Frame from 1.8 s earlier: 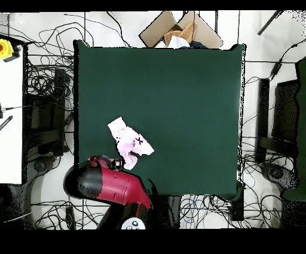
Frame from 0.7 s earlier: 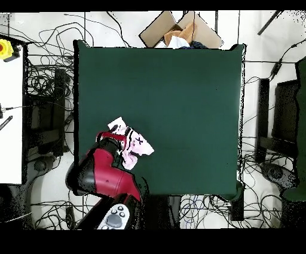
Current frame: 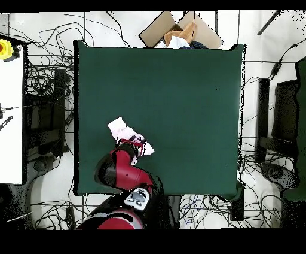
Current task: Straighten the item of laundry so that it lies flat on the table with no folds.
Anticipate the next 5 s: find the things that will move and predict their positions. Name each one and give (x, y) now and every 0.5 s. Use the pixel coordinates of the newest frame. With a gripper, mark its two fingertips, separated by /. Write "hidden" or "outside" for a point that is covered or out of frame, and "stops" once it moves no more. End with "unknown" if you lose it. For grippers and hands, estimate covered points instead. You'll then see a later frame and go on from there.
pink baby pants with black bow: (130, 142) (130, 143) (128, 143) (136, 140) (146, 138) (167, 140) (182, 145) (130, 167) (134, 160) (143, 156) (140, 160)
gripper: (135, 138)/(143, 139) (137, 142)/(137, 142) (132, 146)/(132, 146) (146, 139)/(146, 139) (157, 134)/(157, 134) (179, 135)/(179, 135) (181, 147)/(181, 147) (133, 167)/(133, 167) (134, 163)/(134, 163) (143, 154)/(143, 154) (136, 159)/(136, 159)

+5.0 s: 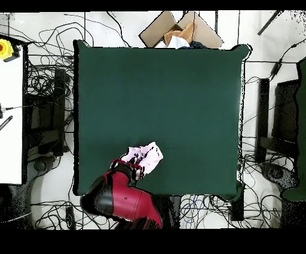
pink baby pants with black bow: (140, 161) (122, 182) (110, 196) (113, 197) (113, 199) (111, 204) (104, 215) (100, 225) (111, 211) (119, 199) (127, 188)
gripper: (133, 163)/(133, 163) (116, 189)/(116, 189) (106, 203)/(106, 203) (113, 202)/(113, 202) (111, 206)/(111, 206) (104, 215)/(104, 215) (100, 229)/(100, 229) (98, 232)/(98, 232) (111, 213)/(111, 213) (122, 196)/(122, 196) (130, 181)/(130, 181)

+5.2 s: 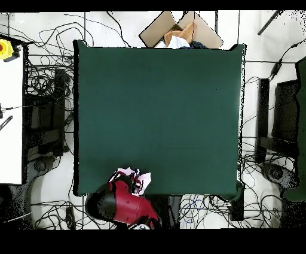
pink baby pants with black bow: (131, 184) (139, 178) (142, 172) (150, 160) (156, 149) (157, 144) stops
gripper: (135, 175)/(135, 175) (148, 166)/(148, 166) (162, 156)/(162, 156) (168, 145)/(168, 145) (173, 133)/(173, 133) (165, 128)/(165, 128) (165, 131)/(165, 131) (167, 137)/(167, 137) (166, 137)/(168, 137) (166, 139)/(175, 139) (163, 144)/(172, 144)

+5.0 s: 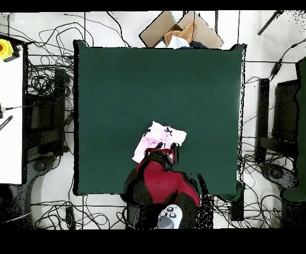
pink baby pants with black bow: (157, 146) (157, 146) (157, 146) (159, 150) (159, 150) (159, 150) (159, 150) (159, 151) (159, 153) stops
gripper: (163, 144)/(172, 144) (157, 150)/(165, 149) (144, 165)/(151, 164) (138, 177)/(146, 176) (138, 175)/(146, 174) (141, 176)/(148, 175) (141, 177)/(149, 177) (141, 177)/(149, 177) (137, 186)/(145, 185) (133, 187)/(142, 187) (133, 173)/(141, 173)

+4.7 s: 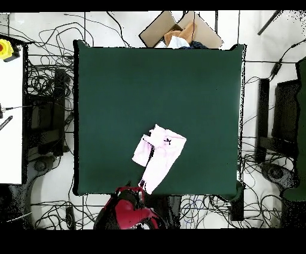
pink baby pants with black bow: (159, 155) (159, 155) (159, 155) (159, 155) (159, 155) (159, 155) (159, 155) (159, 155) (158, 155) (154, 156) (147, 161)
gripper: (133, 181)/(141, 181) (134, 167)/(142, 168) (135, 160)/(144, 160) (131, 155)/(140, 156) (127, 153)/(135, 154) (128, 156)/(135, 157) (128, 157)/(136, 158) (128, 157)/(136, 159) (125, 159)/(133, 161) (110, 172)/(118, 173) (104, 182)/(112, 183)

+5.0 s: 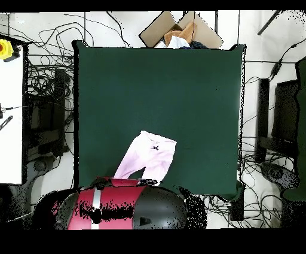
gripper: (103, 183)/(111, 184) (104, 184)/(112, 184) (107, 184)/(114, 183) (114, 174)/(121, 174) (119, 167)/(127, 169) (110, 180)/(118, 181) (105, 179)/(113, 181) (106, 164)/(114, 165) (111, 149)/(119, 151) (127, 139)/(135, 143) (138, 147)/(146, 150)

